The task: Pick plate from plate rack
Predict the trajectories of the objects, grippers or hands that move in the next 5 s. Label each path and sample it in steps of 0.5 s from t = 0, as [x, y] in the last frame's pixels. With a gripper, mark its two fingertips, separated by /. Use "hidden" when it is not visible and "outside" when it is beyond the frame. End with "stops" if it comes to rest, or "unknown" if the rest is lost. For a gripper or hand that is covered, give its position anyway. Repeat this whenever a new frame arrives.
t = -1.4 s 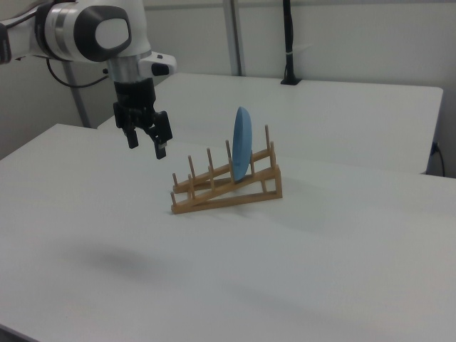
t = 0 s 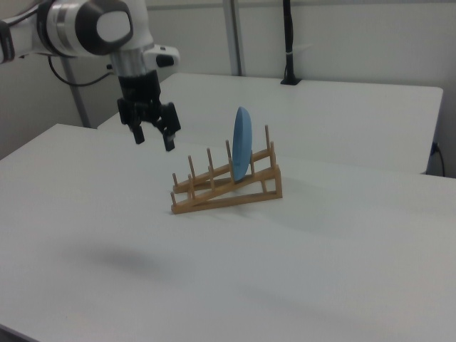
blue plate: [242, 145] [242, 145] [243, 145] [244, 145] [246, 145] [243, 120] [236, 97] [193, 124] [169, 156] [171, 196] [174, 236]
gripper: [171, 150]/[143, 144] [214, 98]/[186, 103] [247, 116]/[226, 124] [258, 118]/[245, 125] [257, 122]/[252, 126] [255, 113]/[253, 114] [249, 67]/[247, 68] [214, 100]/[212, 99] [192, 176]/[189, 175] [207, 238]/[204, 237] [215, 256]/[208, 253]

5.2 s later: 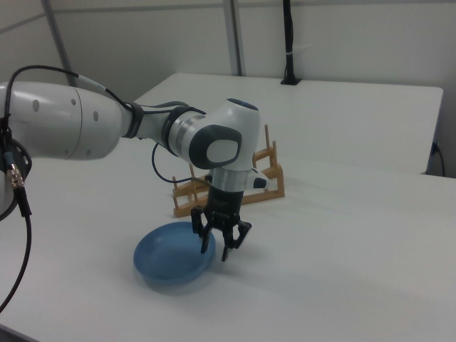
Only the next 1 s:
gripper: [226, 262]/[207, 255] [234, 221]/[201, 211] [183, 171]/[151, 166]

